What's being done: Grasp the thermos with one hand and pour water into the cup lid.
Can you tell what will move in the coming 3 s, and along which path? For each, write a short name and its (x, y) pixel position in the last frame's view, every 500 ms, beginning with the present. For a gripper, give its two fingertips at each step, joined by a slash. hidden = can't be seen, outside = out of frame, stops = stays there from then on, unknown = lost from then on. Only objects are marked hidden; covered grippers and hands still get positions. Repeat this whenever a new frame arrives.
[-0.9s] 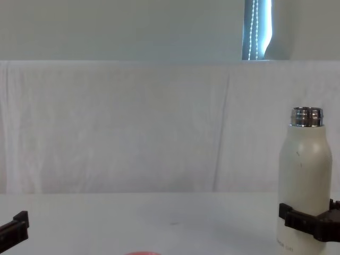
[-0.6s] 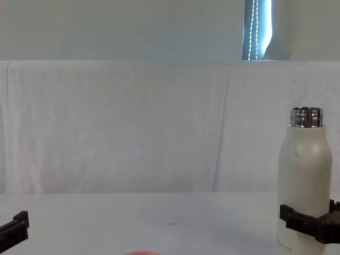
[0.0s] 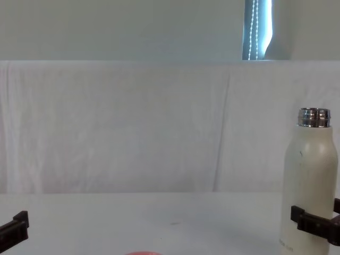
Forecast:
robot's right gripper: (291, 206)/(330, 201) (299, 208)/(339, 202) (313, 206)/outside (305, 202)/outside (282, 212)/(325, 203) (266, 206)/(308, 197) (268, 206)/(309, 198)

